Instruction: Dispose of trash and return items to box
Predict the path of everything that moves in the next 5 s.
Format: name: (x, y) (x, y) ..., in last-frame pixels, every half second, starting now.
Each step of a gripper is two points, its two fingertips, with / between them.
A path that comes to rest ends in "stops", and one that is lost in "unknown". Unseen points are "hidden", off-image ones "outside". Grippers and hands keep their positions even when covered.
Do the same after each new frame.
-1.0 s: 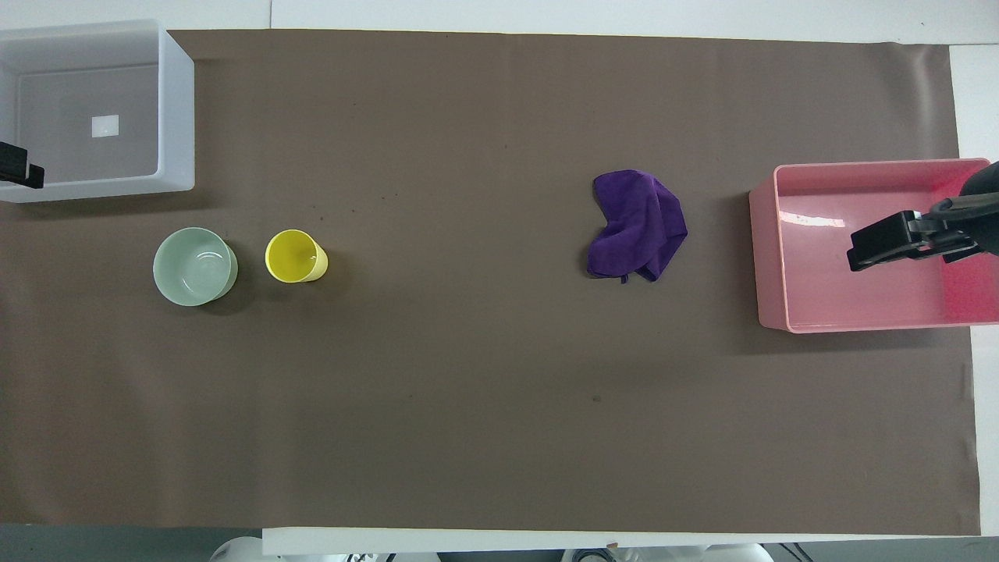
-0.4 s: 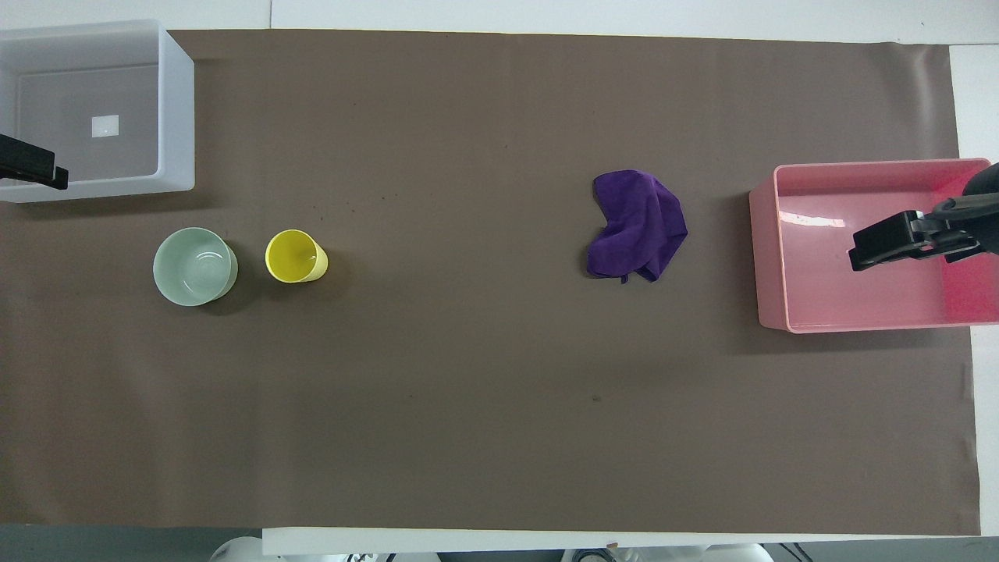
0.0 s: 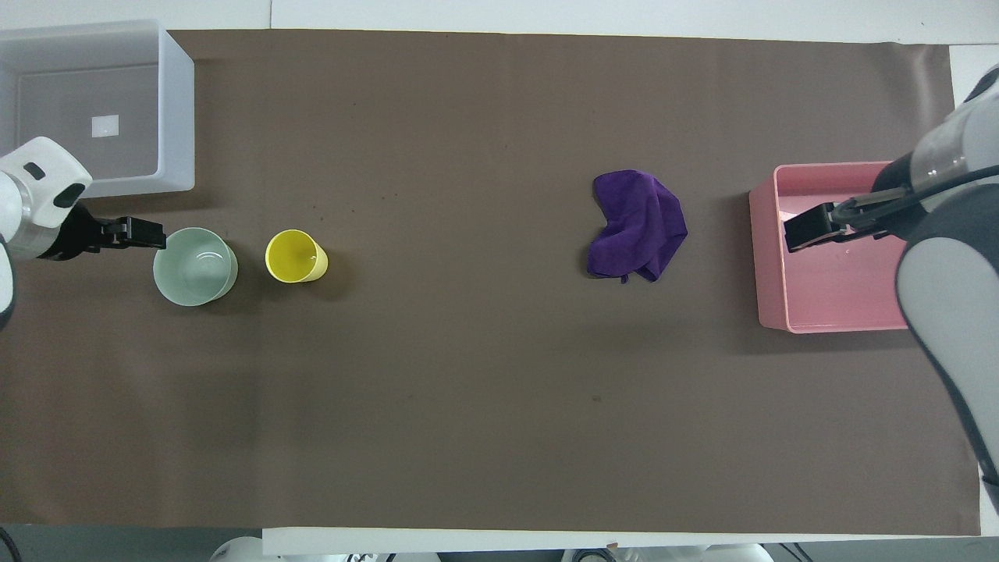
pale green bowl: (195, 267) (195, 267) (186, 254) (107, 158) (110, 119) (111, 108) stops
yellow cup: (295, 256) (295, 256) (295, 256) (295, 256) (295, 256) (295, 256) (295, 256) (295, 256) (289, 249) (173, 170) (81, 119)
purple cloth: (637, 226) (637, 226) (637, 226) (642, 221) (656, 206) (737, 207) (832, 233) (844, 256) (829, 266) stops
robot's left gripper: (156, 239)/(94, 242) (194, 268)/(157, 272) (148, 255)/(147, 256) (30, 144)/(28, 145) (75, 121)/(70, 122) (64, 81)/(16, 96) (205, 187)/(138, 195) (285, 254)/(226, 257) (276, 256)/(259, 257) (148, 181)/(146, 181) (13, 120)/(12, 121)
robot's right gripper: (875, 231)/(796, 243) (749, 212)/(686, 226) (689, 211)/(636, 224) (662, 220)/(639, 225) (663, 203)/(659, 204) (758, 199)/(753, 200) (869, 226)/(865, 226) (868, 257)/(864, 258) (866, 253)/(839, 258) (863, 227)/(800, 241) (876, 232)/(800, 241)

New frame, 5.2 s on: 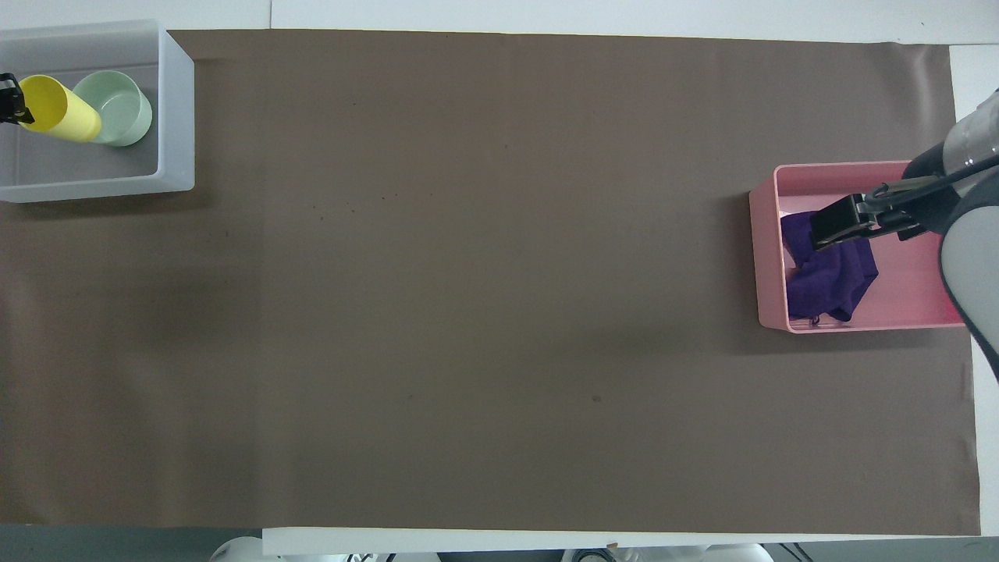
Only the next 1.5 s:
yellow cup: (59, 109) (92, 109) stops
robot's left gripper: (24, 115)/(22, 115) (74, 104)/(49, 112) (73, 127)/(4, 145) (34, 194)/outside

